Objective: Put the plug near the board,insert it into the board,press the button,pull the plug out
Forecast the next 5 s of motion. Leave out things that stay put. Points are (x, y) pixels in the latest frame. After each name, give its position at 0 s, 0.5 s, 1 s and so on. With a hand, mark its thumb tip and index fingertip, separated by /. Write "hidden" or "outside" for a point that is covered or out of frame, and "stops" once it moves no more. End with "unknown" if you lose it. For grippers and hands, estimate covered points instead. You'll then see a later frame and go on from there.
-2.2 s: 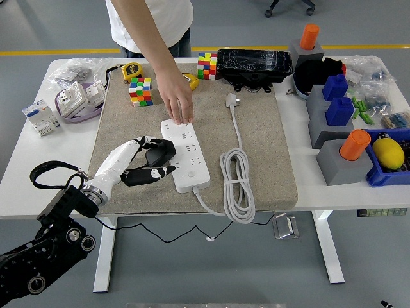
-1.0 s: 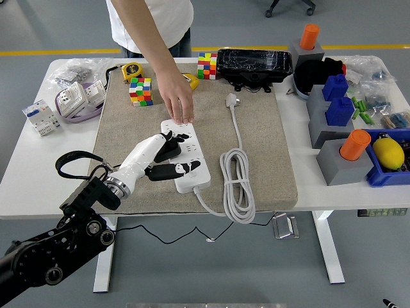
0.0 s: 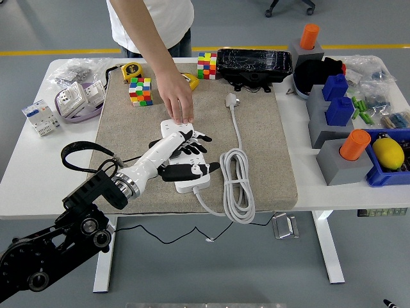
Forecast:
left robot hand: (219, 165)/(211, 140) (209, 196)/(208, 171) (193, 202)/(201, 171) (188, 204)/(196, 175) (188, 202)/(197, 174) (196, 197)/(203, 170) (200, 172)/(200, 154) (195, 143)/(190, 131) (195, 146)/(190, 135) (199, 186)/(200, 167) (191, 194)/(194, 173)
human hand on the left: (188, 105)/(192, 122) (188, 105)/(192, 122) (188, 105)/(192, 122) (188, 105)/(192, 122) (188, 102)/(191, 120) (189, 91)/(189, 108) (133, 51)/(133, 61) (94, 11)/(91, 10) (69, 22)/(67, 27) (58, 22)/(54, 28) (79, 22)/(78, 26)
human hand on the right: outside outside outside outside outside outside (212, 24)/(214, 28) (202, 32)/(202, 40) (168, 22)/(172, 27) (158, 43)/(161, 50) (160, 107)/(172, 121)

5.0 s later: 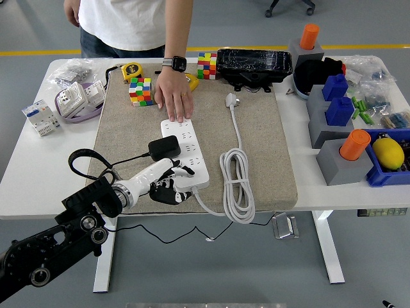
black power adapter plug: (164, 148) (164, 148) (164, 148) (164, 148) (164, 148) (164, 148) (165, 147) (157, 141) (138, 149) stops
left robot hand: (191, 194)/(194, 173) (188, 194)/(192, 176) (186, 196)/(192, 177) (191, 155)/(190, 135) (187, 155)/(183, 124) (184, 159)/(177, 127) (176, 156)/(175, 130) (163, 150)/(166, 126) (147, 153)/(144, 127) (149, 140)/(128, 103) (126, 115)/(109, 93)
human hand on the left: (79, 22)/(78, 26) (78, 33)/(77, 39) (78, 35)/(77, 41) (78, 34)/(76, 40) (77, 34)/(76, 39) (77, 33)/(76, 39) (78, 33)/(77, 39) (79, 32)/(78, 37) outside outside outside
human hand on the right: (160, 107)/(172, 121) (161, 110)/(171, 121) (161, 110)/(171, 121) (161, 110)/(171, 121) (161, 110)/(170, 121) (161, 110)/(171, 121) (161, 110)/(171, 121) (158, 102)/(168, 111) (125, 60)/(133, 63) (31, 31)/(34, 34) outside

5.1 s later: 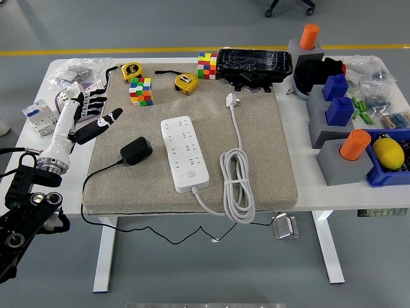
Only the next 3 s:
left robot hand: (122, 110)/(105, 90) (117, 108)/(101, 88) (119, 112)/(104, 93) (122, 117)/(108, 99) (122, 116)/(108, 96) (122, 108)/(108, 88) (122, 105)/(108, 85)

